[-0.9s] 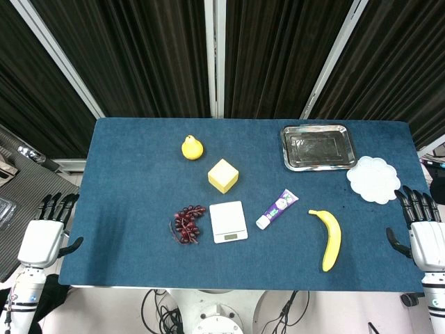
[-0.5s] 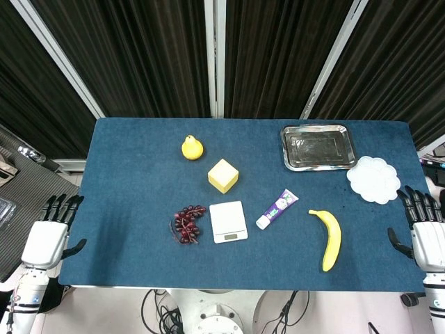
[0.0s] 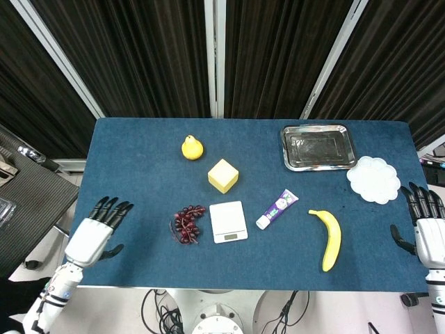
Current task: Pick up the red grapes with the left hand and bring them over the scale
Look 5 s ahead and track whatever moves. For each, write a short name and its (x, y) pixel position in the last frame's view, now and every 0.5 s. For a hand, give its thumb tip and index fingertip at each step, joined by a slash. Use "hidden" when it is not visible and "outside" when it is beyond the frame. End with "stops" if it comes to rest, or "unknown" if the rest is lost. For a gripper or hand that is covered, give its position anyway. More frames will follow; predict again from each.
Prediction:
left robot hand: (123, 246)/(133, 205) (175, 266)/(197, 231) (198, 271)/(221, 240) (204, 261)/(226, 238) (204, 256)/(225, 235) (203, 257)/(225, 237) (205, 259)/(227, 237) (202, 258)/(224, 237) (204, 255)/(225, 235) (185, 244)/(197, 212) (175, 244)/(189, 208)
right robot hand: (392, 225)/(401, 186) (400, 227)/(412, 188) (405, 226)/(417, 187) (409, 226)/(422, 188) (410, 226)/(423, 188) (410, 227)/(423, 188) (411, 228)/(423, 189) (407, 228)/(420, 190) (408, 228)/(421, 191) (406, 229)/(418, 191) (405, 229)/(416, 191)

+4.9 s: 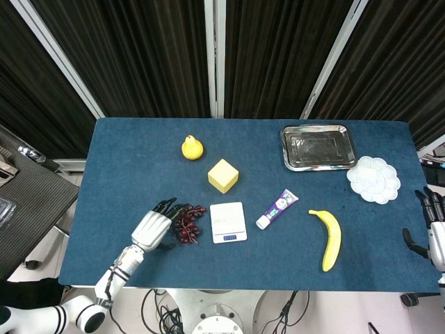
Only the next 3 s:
red grape bunch: (187, 223) (188, 229) (189, 231) (203, 226) (218, 221) (224, 220) (226, 221)
left robot hand: (175, 245)/(188, 206) (179, 240)/(191, 216) (180, 237)/(191, 219) (193, 232)/(202, 212) (209, 226)/(216, 207) (214, 226)/(221, 208) (217, 226)/(232, 189)

